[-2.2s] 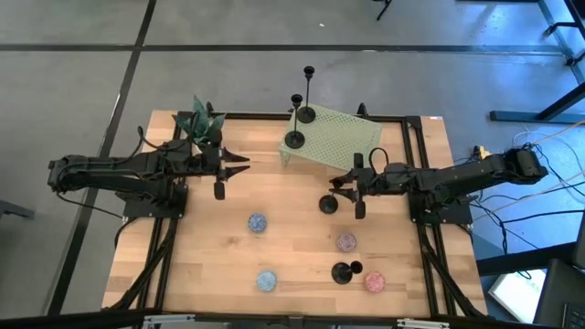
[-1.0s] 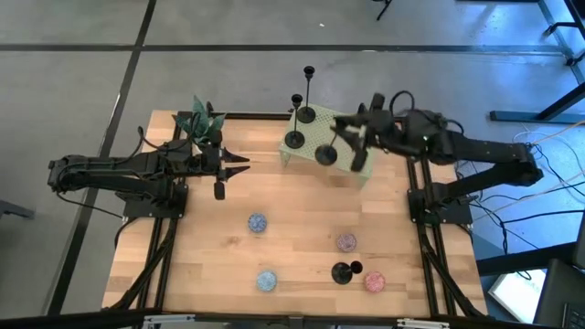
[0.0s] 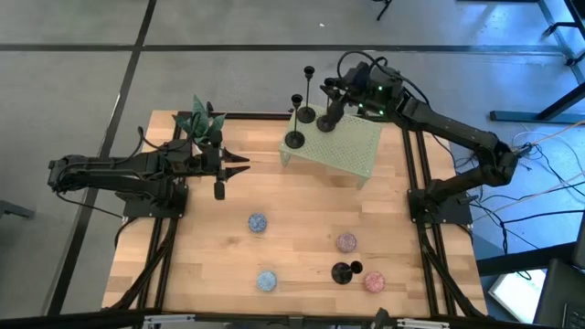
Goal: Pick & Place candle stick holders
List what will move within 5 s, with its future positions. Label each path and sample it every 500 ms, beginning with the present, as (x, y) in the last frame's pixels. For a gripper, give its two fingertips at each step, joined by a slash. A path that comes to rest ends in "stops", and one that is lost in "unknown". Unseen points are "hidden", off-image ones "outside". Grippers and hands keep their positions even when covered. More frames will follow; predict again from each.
robot's right gripper: (321, 85)/(326, 79) (321, 83)/(326, 77) (320, 84)/(328, 75) (330, 77)/(341, 63) (338, 139)/(339, 120) (361, 215)/(350, 197) (369, 251)/(358, 234) (366, 266)/(353, 249) (356, 272)/(344, 255) (352, 275)/(340, 258) (352, 274)/(345, 265)

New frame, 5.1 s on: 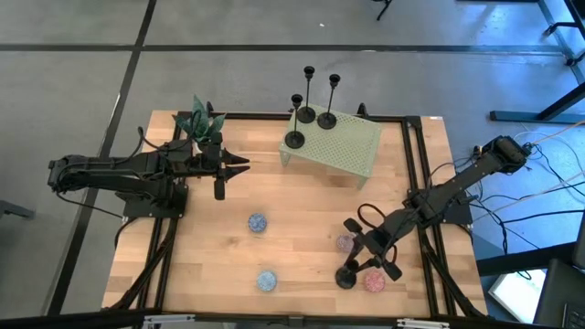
black candlestick holder: (346, 275) (332, 268) (330, 211) (328, 154) (325, 131) (320, 131) stops
robot's right gripper: (351, 274)/(345, 266) (340, 263)/(336, 255) (324, 191)/(325, 182) (332, 123)/(337, 116) (325, 117)/(330, 111) (319, 117)/(324, 111) (317, 115)/(322, 109) (315, 117)/(320, 111) (314, 119)/(322, 109) (321, 122)/(331, 107) (336, 179)/(340, 161)

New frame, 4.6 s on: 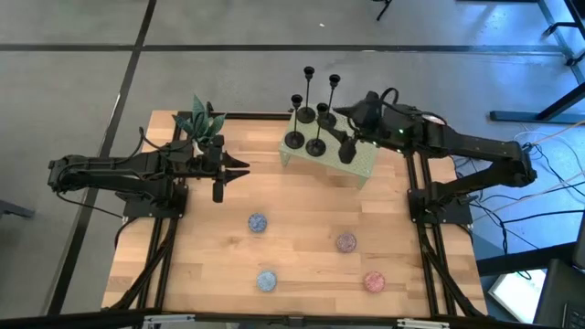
robot's right gripper: (325, 127)/(334, 111) (338, 195)/(341, 177) (336, 241)/(339, 224) (341, 253)/(343, 236) (344, 252)/(346, 235) (345, 253)/(347, 236) (344, 256)/(346, 239) (343, 254)/(347, 238) stops

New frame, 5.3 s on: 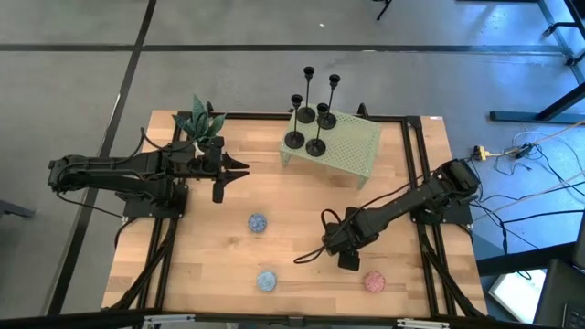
robot's right gripper: (346, 251)/(348, 235) (344, 251)/(347, 235) (340, 251)/(343, 235) (336, 247)/(340, 231) (333, 248)/(337, 226) (329, 249)/(334, 227) (331, 249)/(337, 228) (332, 248)/(335, 231) (329, 248)/(333, 231) (331, 240)/(334, 221) (341, 201)/(345, 181)

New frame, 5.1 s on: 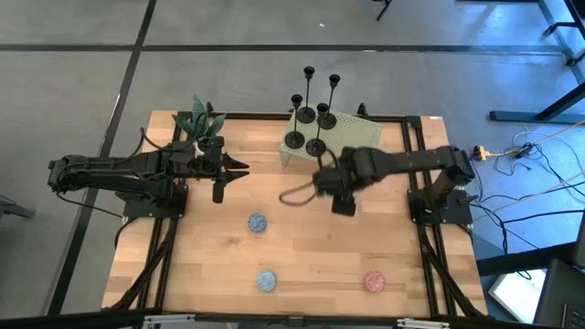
purple patterned candle tin: hidden hidden hidden hidden (368, 158) (376, 151) (371, 133) (364, 130) stops
robot's right gripper: (341, 193)/(345, 173) (347, 155)/(353, 137) (346, 157)/(351, 140) (352, 168)/(357, 151) (370, 174)/(378, 157) (373, 163)/(383, 147) (367, 134)/(383, 126) (356, 131)/(372, 127) (355, 135)/(371, 129) stops

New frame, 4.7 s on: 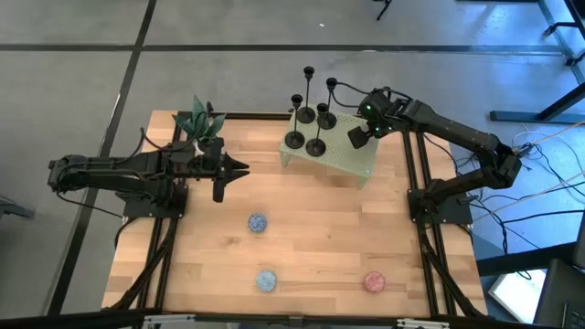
robot's right gripper: (356, 136)/(371, 128) (355, 136)/(371, 128) (355, 135)/(370, 128) (355, 137)/(369, 129) (361, 134)/(375, 125) (373, 149)/(387, 140) (379, 143)/(382, 141) (374, 141)/(374, 141) (371, 140)/(371, 140) (366, 138)/(366, 138) (364, 132)/(364, 132)

